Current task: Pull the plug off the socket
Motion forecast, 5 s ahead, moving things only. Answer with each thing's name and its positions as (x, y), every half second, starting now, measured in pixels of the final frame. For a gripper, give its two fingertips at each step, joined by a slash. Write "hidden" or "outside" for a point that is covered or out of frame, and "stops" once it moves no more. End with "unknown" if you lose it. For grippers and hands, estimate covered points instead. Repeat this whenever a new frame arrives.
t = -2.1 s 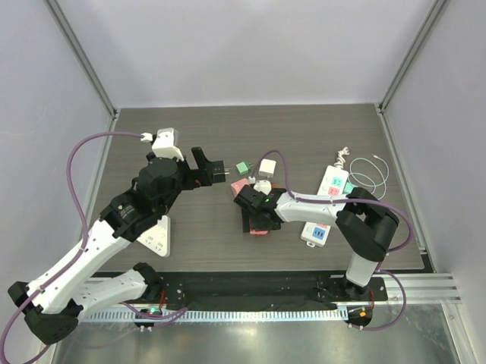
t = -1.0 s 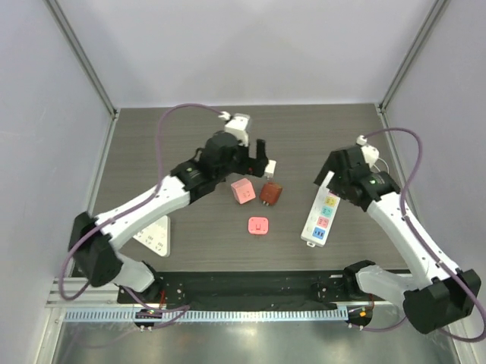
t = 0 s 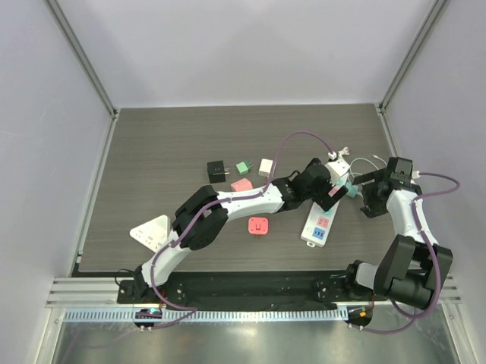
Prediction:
robot's left gripper: (318, 180)/(336, 199) (320, 182)/(337, 202) (320, 181)/(337, 201) (319, 182)/(336, 201) (315, 184)/(330, 203) (316, 184)/(331, 204) (318, 185)/(331, 206) (327, 181)/(341, 202) (329, 186)/(345, 205) (328, 191)/(345, 210) (323, 188)/(341, 204)
robot's right gripper: (354, 185)/(362, 208) (356, 193)/(361, 211) (356, 194)/(361, 214) (359, 184)/(360, 205) (359, 184)/(356, 203) (355, 182)/(352, 201) (351, 184)/(350, 195) stops

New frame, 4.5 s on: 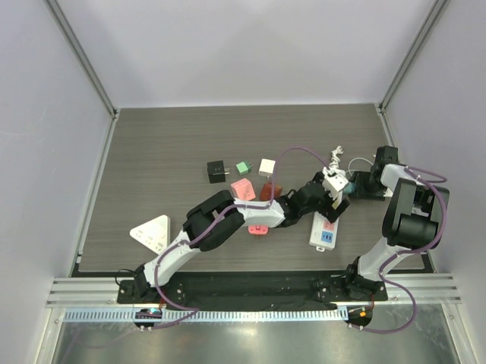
teal charger plug with cable: (349, 187) (350, 187) (351, 187) (354, 190) (358, 193) (359, 193) (360, 194) (369, 198) (380, 195) (368, 169) (340, 134)
white power strip with coloured sockets: (328, 209) (328, 209) (329, 209) (330, 208) (330, 208) (330, 208) (330, 207) (326, 204) (312, 192) (314, 196) (314, 196)
robot's left gripper: (328, 191)/(345, 210) (323, 187)/(341, 203) (321, 187)/(342, 199) (321, 188)/(342, 199) (324, 189)/(345, 200) (325, 190)/(345, 201) (324, 191)/(344, 200) (318, 185)/(339, 192) (308, 180)/(329, 185) (301, 186)/(324, 195) (260, 141)/(285, 145)
robot's right gripper: (351, 184)/(351, 196) (351, 183)/(351, 195) (354, 184)/(354, 196) (357, 187)/(355, 199) (360, 190)/(357, 201) (360, 190)/(357, 202) (362, 191)/(358, 202) (374, 207)/(370, 218) (383, 189)/(385, 202) (376, 166)/(383, 177) (343, 122)/(353, 130)

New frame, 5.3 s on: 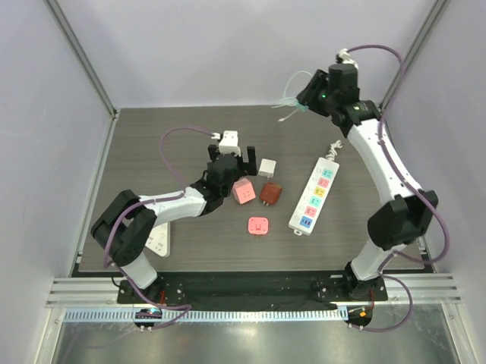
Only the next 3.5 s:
teal charger plug with cable: (302, 105) (268, 130) (259, 145) (256, 148) stops
robot's left gripper: (228, 154)/(254, 156) (208, 151)/(233, 148) (208, 151)/(233, 147) (208, 152)/(234, 148) (209, 151)/(234, 148) (214, 157)/(238, 154) (212, 204)/(228, 202) (210, 215)/(216, 218)
robot's right gripper: (301, 97)/(312, 103) (264, 130)/(274, 133) (253, 143)/(263, 146) (249, 146)/(261, 149) (247, 145)/(264, 148) (264, 138)/(284, 141) (280, 199)/(301, 205) (299, 194)/(307, 198)

